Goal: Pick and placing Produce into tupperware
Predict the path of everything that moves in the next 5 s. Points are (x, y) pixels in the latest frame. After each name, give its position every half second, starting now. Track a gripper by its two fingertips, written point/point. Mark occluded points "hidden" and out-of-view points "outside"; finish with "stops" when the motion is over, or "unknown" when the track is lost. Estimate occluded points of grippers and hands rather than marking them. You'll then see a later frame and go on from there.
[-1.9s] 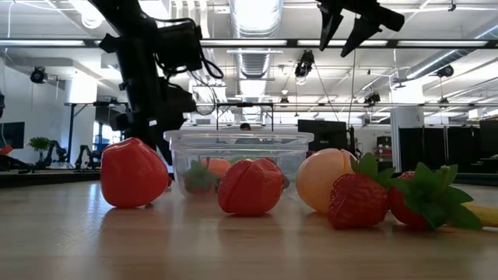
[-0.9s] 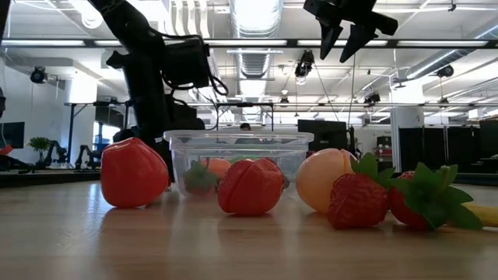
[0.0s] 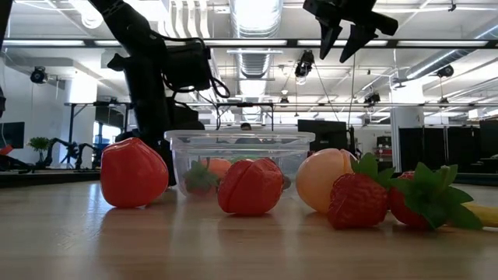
robot's left gripper: (166, 185)/(175, 185) (166, 186)/(172, 186) (166, 165)/(171, 165) (202, 119)/(204, 116) (215, 139)/(216, 135) (216, 135)/(224, 124) (230, 100)/(245, 73) (210, 87)/(217, 61) (163, 70)/(165, 55) (132, 91)/(131, 77) (123, 91)/(118, 81)
robot's right gripper: (323, 59)/(341, 62) (323, 59)/(341, 62) (323, 59)/(341, 62) (324, 60)/(342, 63) (325, 63)/(343, 66) (339, 81)/(351, 80) (356, 89)/(353, 90) (407, 55)/(406, 78) (412, 98)/(414, 120) (406, 147)/(398, 154) (396, 200)/(389, 193)

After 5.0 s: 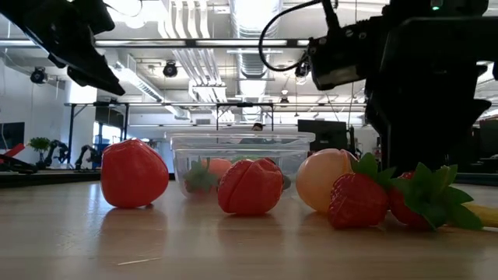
robot's left gripper: (123, 91)/(118, 81) (124, 96)/(119, 87) (125, 96)/(120, 87) (125, 96)/(120, 87) (124, 96)/(120, 88) (125, 96)/(120, 88) (125, 108)/(123, 99) (149, 120)/(146, 114) (172, 131)/(169, 129) (188, 155)/(201, 149) (188, 169)/(202, 165)
robot's right gripper: (396, 200)/(389, 193) (389, 198)/(385, 192) (372, 195)/(373, 190) (383, 204)/(382, 200) (379, 201)/(380, 199) (321, 102)/(329, 105) (240, 88)/(250, 98) (245, 78)/(266, 101) (348, 88)/(370, 107) (387, 100)/(424, 112) (420, 105)/(457, 108)

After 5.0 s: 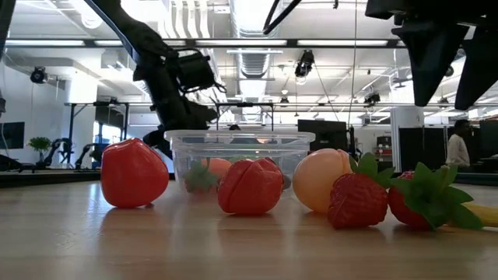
robot's left gripper: (188, 169)/(202, 165) (193, 179)/(208, 175) (193, 185)/(208, 182) (198, 182)/(206, 180) (225, 136)/(231, 128) (226, 117)/(231, 104) (227, 124)/(239, 103) (227, 94)/(239, 66) (205, 82)/(208, 57) (184, 102)/(181, 89) (180, 91)/(177, 85)
robot's right gripper: (420, 105)/(457, 108) (420, 105)/(457, 106) (418, 105)/(455, 107) (418, 106)/(454, 106) (419, 106)/(453, 106) (415, 90)/(445, 93) (419, 86)/(441, 90) (439, 85)/(432, 100) outside/(485, 143) outside/(477, 170) outside/(496, 226)

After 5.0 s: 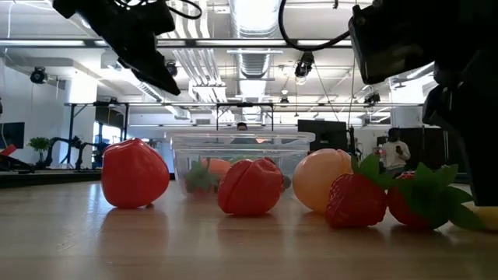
yellow toy banana: (484, 217) (485, 216) (486, 215) (486, 215) (486, 215) (486, 215) (486, 215) (486, 215) (483, 214) (479, 212) (359, 127)
robot's left gripper: (180, 91)/(177, 85) (178, 96)/(175, 90) (177, 97)/(175, 90) (178, 98)/(176, 91) (177, 100)/(175, 93) (177, 99)/(177, 93) (179, 98)/(179, 91) (179, 98)/(179, 91) (179, 99)/(179, 92) (180, 105)/(180, 100) (188, 97)/(189, 90)
robot's right gripper: outside/(496, 226) outside outside (493, 173)/(486, 173) outside/(488, 180) outside/(484, 195) outside/(487, 209) outside/(490, 221) outside/(490, 229) outside (352, 109)/(356, 112)

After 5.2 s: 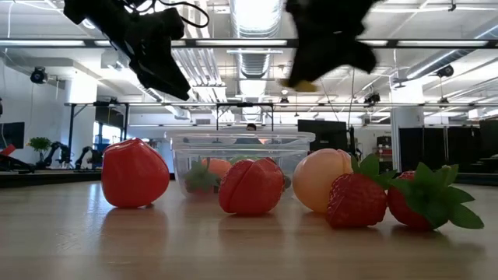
yellow toy banana: (299, 85) (231, 163) (232, 182) stops
robot's left gripper: (188, 97)/(189, 89) (175, 103)/(175, 96) (182, 126)/(191, 119) (229, 128)/(222, 136) (242, 157)/(236, 166) (235, 168)/(227, 174) (237, 169)/(230, 174) (238, 168)/(234, 173) (241, 175)/(237, 179) (237, 180)/(233, 183) (236, 180)/(234, 181)
robot's right gripper: (295, 87)/(299, 90) (242, 102)/(252, 110) (267, 80)/(287, 89) (312, 81)/(328, 82) (341, 77)/(358, 76) (354, 68)/(372, 70) stops

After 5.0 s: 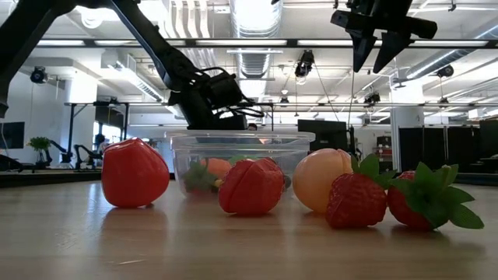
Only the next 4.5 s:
robot's left gripper: (236, 180)/(234, 181) (237, 123)/(237, 122) (224, 104)/(223, 103) (228, 114)/(236, 102) (202, 97)/(206, 63) (131, 108)/(111, 77) (93, 129)/(68, 110) (82, 133)/(56, 117) (80, 138)/(55, 124) (83, 137)/(58, 125)
robot's right gripper: (356, 72)/(374, 72) (354, 71)/(372, 72) (345, 67)/(364, 73) (350, 57)/(366, 65) (407, 8)/(399, 33) outside (493, 88)/(453, 118) (404, 127)/(398, 147) (412, 181)/(403, 192) (421, 194)/(418, 201)

